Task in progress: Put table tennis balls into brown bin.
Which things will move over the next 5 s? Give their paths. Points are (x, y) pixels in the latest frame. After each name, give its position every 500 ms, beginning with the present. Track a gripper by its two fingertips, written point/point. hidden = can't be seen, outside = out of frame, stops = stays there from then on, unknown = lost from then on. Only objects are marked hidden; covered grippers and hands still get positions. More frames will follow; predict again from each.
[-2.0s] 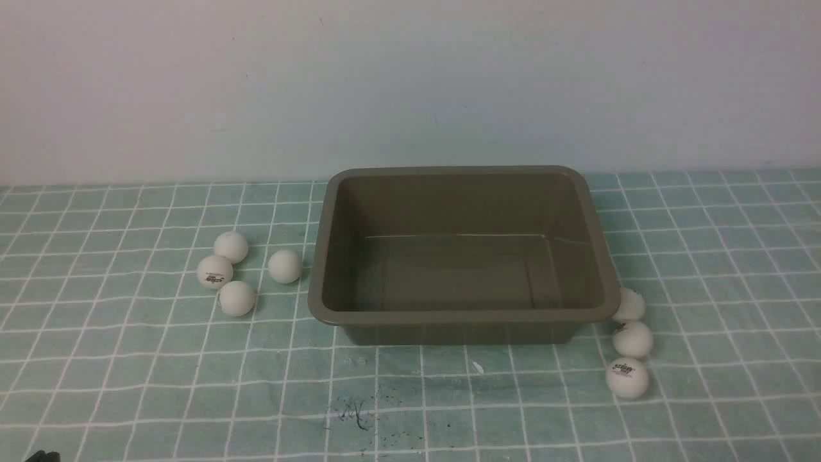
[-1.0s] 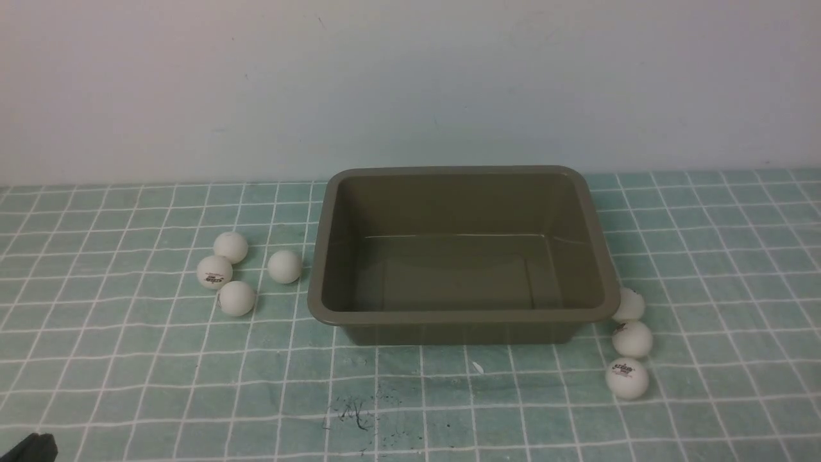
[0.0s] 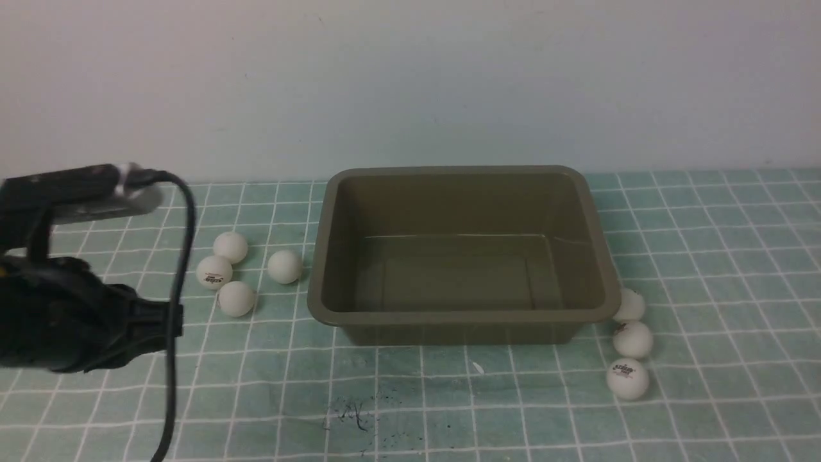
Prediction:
white table tennis ball: (237, 298) (237, 298) (236, 298) (231, 299) hidden (372, 302) (410, 321) (439, 316) (439, 320) (417, 313) (398, 321)
white table tennis ball: (627, 377) (627, 377) (627, 377) (627, 377) (627, 377) (627, 377) (634, 379) hidden (538, 273) (539, 237) (538, 232)
white table tennis ball: (214, 271) (214, 271) (214, 271) hidden (208, 269) (208, 269) (208, 269) (208, 269) (205, 269) hidden (391, 257)
robot's left gripper: (162, 334)/(162, 334) (207, 286)/(207, 286) (209, 284)/(255, 283) (223, 299)/(252, 298) (248, 220)/(281, 225) (344, 254)/(391, 267) (141, 176)/(141, 176) (177, 246)/(196, 246) (184, 274)/(221, 276) (202, 192)/(229, 195) (343, 226)/(392, 242)
robot's right gripper: outside outside outside outside (768, 388)/(772, 389) (649, 379)/(699, 381) (617, 382)/(651, 383) (595, 220)/(630, 220) (565, 169)/(612, 166) (753, 269)/(756, 269) (631, 333)/(685, 339)

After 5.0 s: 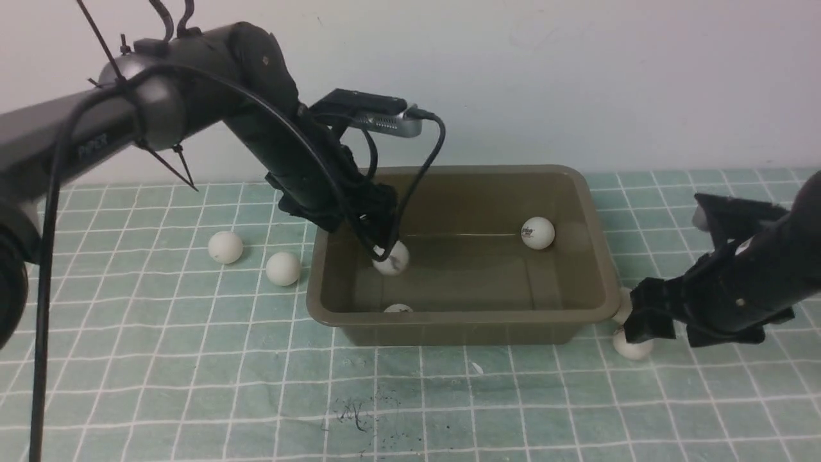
white table tennis ball: (398, 321) (393, 316) (406, 315) (407, 317) (367, 321) stops
white table tennis ball: (391, 257) (490, 285) (544, 278) (535, 262) (538, 277) (538, 276) (539, 270) (545, 278) (543, 303) (531, 320) (503, 320)
white table tennis ball: (632, 340) (640, 341) (580, 242) (433, 293) (376, 282) stops
white table tennis ball: (227, 246) (227, 246) (226, 246) (233, 225) (292, 157) (386, 236) (433, 235) (478, 238) (502, 235) (486, 239) (480, 240)
white table tennis ball: (627, 305) (627, 305) (627, 305) (627, 305) (627, 305) (634, 293) (632, 251) (493, 300) (408, 314) (413, 317) (414, 320)
white table tennis ball: (283, 267) (283, 267) (283, 267) (283, 267) (283, 267) (283, 267) (283, 267) (283, 268) (260, 207) hidden (460, 272)
robot's left gripper: (343, 226)/(392, 242) (197, 144)/(198, 145) (196, 214)/(222, 216) (210, 249)/(237, 251) (319, 156)/(346, 159) (304, 157)/(321, 162) (179, 189)/(184, 189) (247, 259)/(291, 265) (249, 209)/(274, 214) (409, 176)/(435, 184) (369, 98)/(380, 102)
robot's right gripper: (631, 333)/(685, 339) (622, 350)/(655, 354) (570, 222)/(602, 223) (670, 148)/(681, 146) (674, 277)/(702, 280) (614, 302)/(651, 312) (634, 201)/(663, 209) (546, 163)/(595, 164) outside outside outside

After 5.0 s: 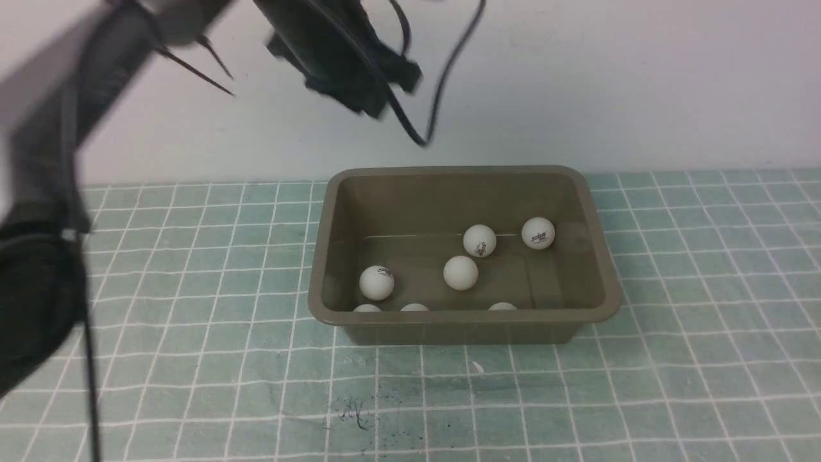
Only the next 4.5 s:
white table tennis ball: (503, 320) (481, 313) (482, 314) (491, 313) (500, 313) (499, 313) stops
white table tennis ball: (460, 272) (498, 271) (517, 268) (522, 266) (518, 266) (512, 265) (505, 268) (502, 276) stops
robot's left gripper: (369, 98)/(380, 102) outside (65, 184)/(65, 184) outside outside outside stops

